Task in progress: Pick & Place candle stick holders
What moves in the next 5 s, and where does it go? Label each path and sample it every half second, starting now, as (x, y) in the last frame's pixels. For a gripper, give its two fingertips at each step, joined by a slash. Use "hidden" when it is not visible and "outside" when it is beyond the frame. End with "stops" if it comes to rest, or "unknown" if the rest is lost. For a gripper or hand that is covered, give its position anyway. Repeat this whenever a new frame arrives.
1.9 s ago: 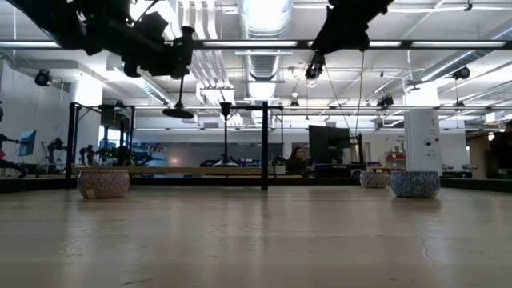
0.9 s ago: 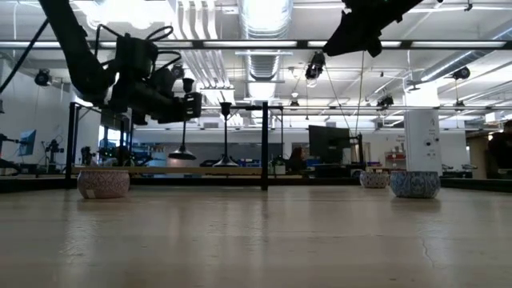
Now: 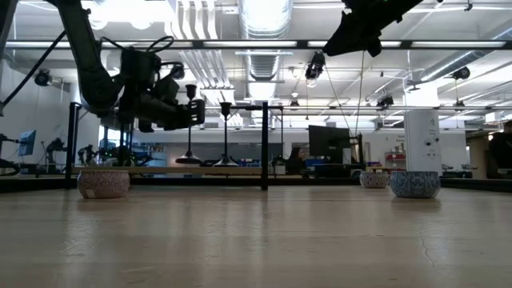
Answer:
robot's left gripper: (192, 124)/(193, 124) (191, 125)/(192, 125) (191, 129)/(192, 129) (190, 133)/(191, 133) (187, 137)/(189, 137) (186, 134)/(190, 133) (183, 134)/(187, 133) (165, 120)/(168, 119) (178, 94)/(180, 92) (160, 31)/(159, 27) outside

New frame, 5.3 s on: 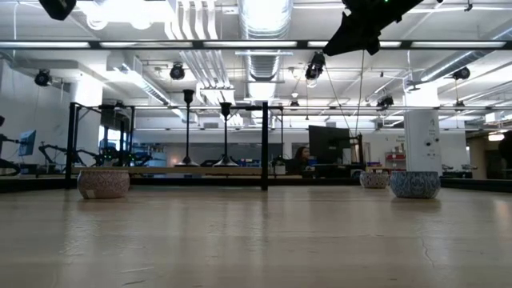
robot's left gripper: outside outside (167, 4)/(167, 4) (148, 9)/(148, 8) (107, 1)/(107, 1) (52, 29)/(52, 29) (2, 20)/(2, 20) outside outside outside outside

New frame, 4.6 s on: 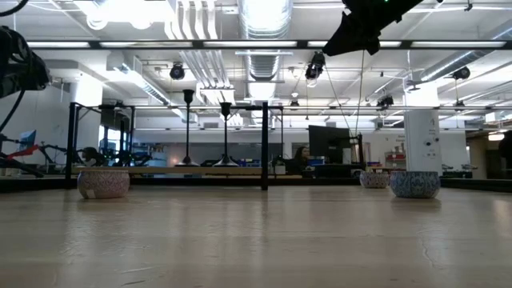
black candlestick holder: hidden hidden hidden hidden hidden hidden hidden hidden (110, 64) (184, 64) (211, 74)
robot's left gripper: outside outside outside outside outside outside outside outside (29, 26)/(24, 23) (212, 23)/(211, 21) (212, 59)/(212, 59)

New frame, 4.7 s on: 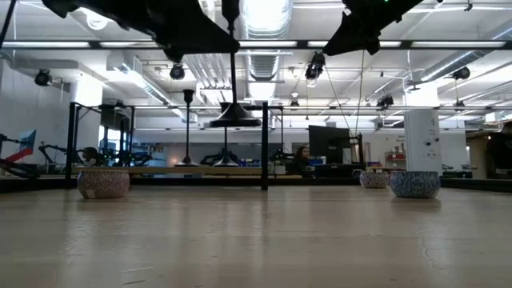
black candlestick holder: (234, 65) (196, 80) (158, 96) (146, 109) (142, 114) (144, 118) (149, 124) (149, 130) (148, 132) stops
robot's left gripper: (235, 46)/(236, 45) (191, 69)/(191, 68) (161, 83)/(162, 83) (144, 102)/(146, 102) (142, 111)/(143, 112) (142, 114)/(144, 114) (150, 118)/(151, 118) (150, 123)/(151, 123) (147, 124)/(148, 124) (148, 128)/(149, 128) (147, 131)/(150, 131)

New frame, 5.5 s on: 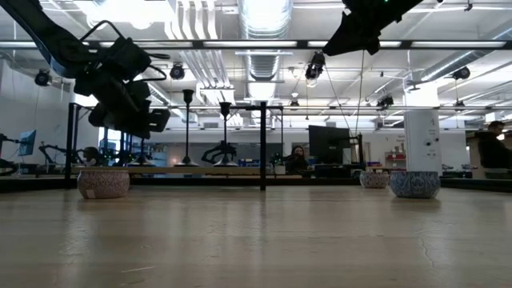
robot's left gripper: (144, 133)/(148, 134) (140, 130)/(146, 131) (139, 130)/(150, 132) (141, 132)/(151, 134) (134, 132)/(144, 135) (133, 134)/(143, 137) (134, 127)/(142, 131) (128, 129)/(135, 134) (127, 125)/(133, 129) (114, 126)/(120, 130) (111, 124)/(117, 126)

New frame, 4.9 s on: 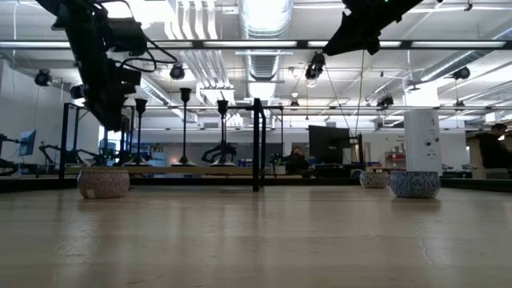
robot's left gripper: (110, 127)/(116, 129) (120, 101)/(127, 100) (123, 65)/(128, 59) outside (156, 4)/(161, 2) (148, 93)/(154, 93) (136, 115)/(143, 116) (128, 119)/(135, 120) (118, 140)/(128, 141) (123, 144)/(137, 147) (132, 139)/(143, 142)

